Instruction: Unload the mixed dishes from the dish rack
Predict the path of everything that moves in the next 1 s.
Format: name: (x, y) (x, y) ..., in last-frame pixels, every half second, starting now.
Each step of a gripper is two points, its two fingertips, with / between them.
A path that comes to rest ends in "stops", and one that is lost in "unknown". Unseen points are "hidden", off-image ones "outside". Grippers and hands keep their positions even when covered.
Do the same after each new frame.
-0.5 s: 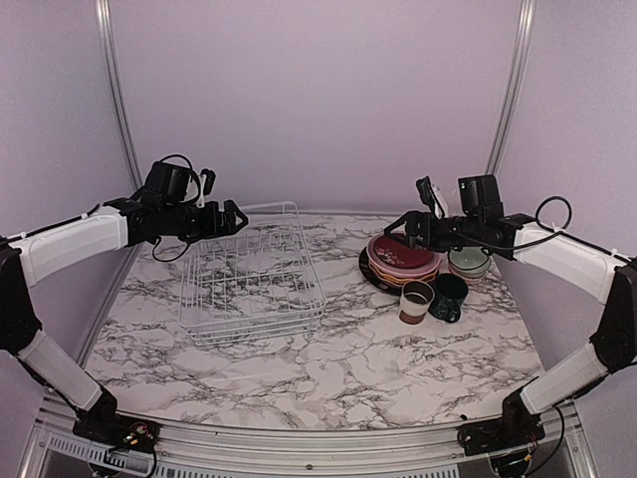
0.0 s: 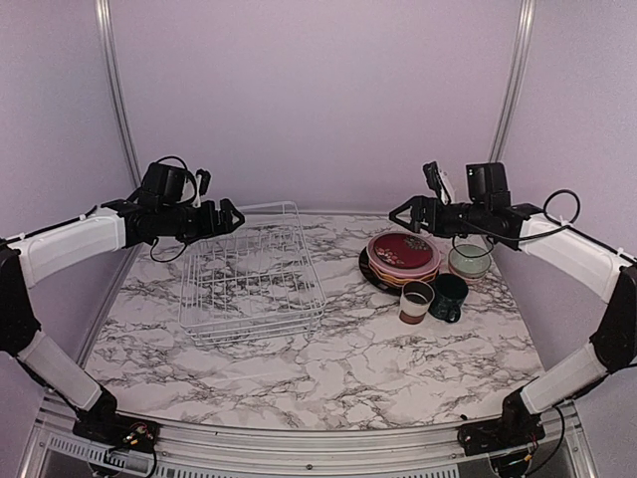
robot's left gripper: (213, 229)/(243, 220) (208, 226)/(237, 214) (205, 224)/(233, 211)
robot's right gripper: (391, 216)/(414, 221) (407, 206)/(430, 217) (415, 200)/(439, 211)

